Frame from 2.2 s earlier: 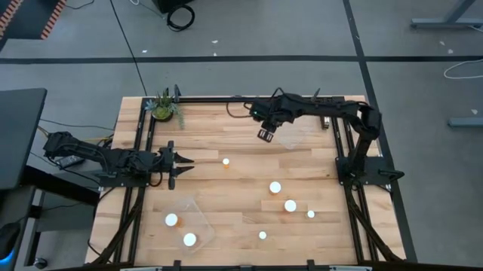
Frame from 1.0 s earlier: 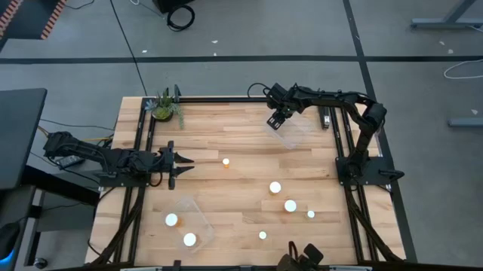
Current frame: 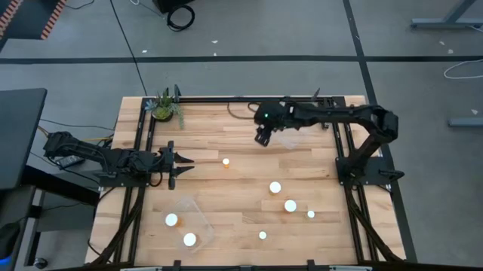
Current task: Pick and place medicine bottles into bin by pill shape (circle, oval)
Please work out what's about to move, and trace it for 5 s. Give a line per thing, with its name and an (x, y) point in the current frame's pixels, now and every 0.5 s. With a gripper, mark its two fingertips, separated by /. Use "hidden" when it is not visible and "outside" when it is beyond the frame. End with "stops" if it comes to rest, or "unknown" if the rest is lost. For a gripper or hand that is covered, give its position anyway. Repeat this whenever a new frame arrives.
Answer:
robot's right gripper: (257, 130)/(261, 122) (239, 153)/(242, 144) (222, 164)/(223, 154) (223, 164)/(224, 155) (232, 167)/(230, 158) (237, 164)/(234, 156) (234, 167)/(231, 158) (231, 169)/(227, 161) (234, 165)/(231, 157) (240, 167)/(237, 159) (239, 163)/(239, 156)

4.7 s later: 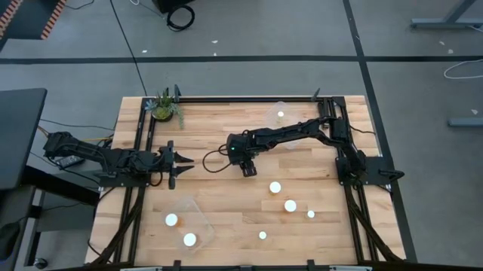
small amber pill bottle with white cap: hidden hidden hidden (218, 154) (212, 153) (208, 160) (209, 162) (210, 165) stops
robot's left gripper: (194, 161)/(195, 166) (194, 161)/(195, 166) (194, 161)/(195, 166) (196, 159)/(196, 165) (202, 155)/(203, 163) (213, 154)/(214, 165) (223, 159)/(223, 171) (221, 162)/(221, 172) (221, 163)/(221, 170) stops
robot's right gripper: (240, 165)/(238, 157) (239, 161)/(239, 156) (237, 159)/(237, 154) (214, 157)/(215, 151) (206, 155)/(206, 149) (202, 163)/(202, 156) (203, 167)/(202, 160) (204, 169)/(203, 162) (205, 168)/(205, 161) (206, 170)/(206, 162) (212, 167)/(213, 156)

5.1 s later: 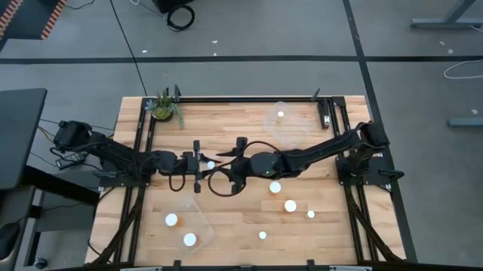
small amber pill bottle with white cap: (214, 166) (222, 162) (226, 164) (229, 168) (230, 168) (230, 167) stops
robot's left gripper: (222, 162)/(222, 168) (225, 157)/(226, 162) (233, 165)/(233, 170) (234, 167)/(234, 173) (236, 166)/(236, 171) (237, 165)/(237, 171) (237, 165)/(237, 171) (237, 165)/(237, 170) (237, 165)/(237, 171) (237, 164)/(237, 171) (235, 163)/(235, 175)
robot's right gripper: (215, 167)/(216, 155) (224, 162)/(225, 152) (235, 170)/(235, 160) (233, 172)/(232, 159) (231, 173)/(229, 161) (229, 173)/(228, 160) (229, 172)/(228, 161) (229, 169)/(228, 161) stops

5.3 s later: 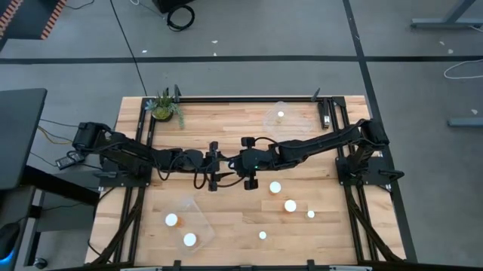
robot's left gripper: (235, 163)/(235, 173) (234, 159)/(235, 168) (233, 158)/(234, 167) (232, 152)/(233, 160) (230, 153)/(231, 160) (231, 154)/(231, 159) (232, 154)/(232, 159) stops
robot's right gripper: (234, 167)/(234, 161) (239, 168)/(239, 162) (252, 163)/(252, 157) (261, 150)/(261, 144) (266, 143)/(266, 138) (274, 139)/(275, 134) (281, 127)/(284, 122) (284, 125)/(287, 121) (286, 127)/(289, 124) stops

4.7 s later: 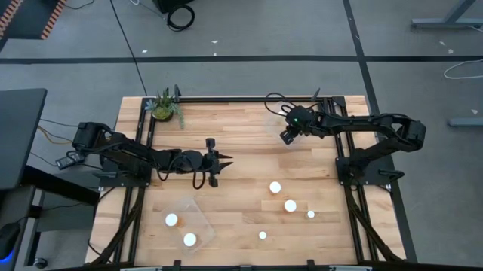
robot's right gripper: (287, 127)/(290, 124) (287, 127)/(291, 124) (286, 128)/(292, 123) (283, 124)/(289, 119) (267, 137)/(271, 130) (271, 174)/(274, 166) (289, 195)/(292, 188) (298, 206)/(302, 198) (305, 215)/(309, 207) (305, 216)/(312, 205) (310, 218)/(317, 208)

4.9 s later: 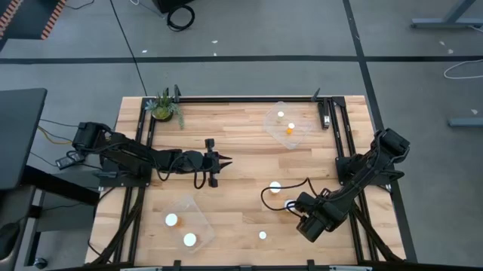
robot's right gripper: (308, 219)/(315, 208) (308, 219)/(315, 210) (309, 217)/(314, 211) (311, 211)/(314, 206) (309, 189)/(312, 184) (303, 169)/(306, 165) (289, 143)/(292, 139) (284, 130)/(286, 126) (278, 127)/(280, 123) stops

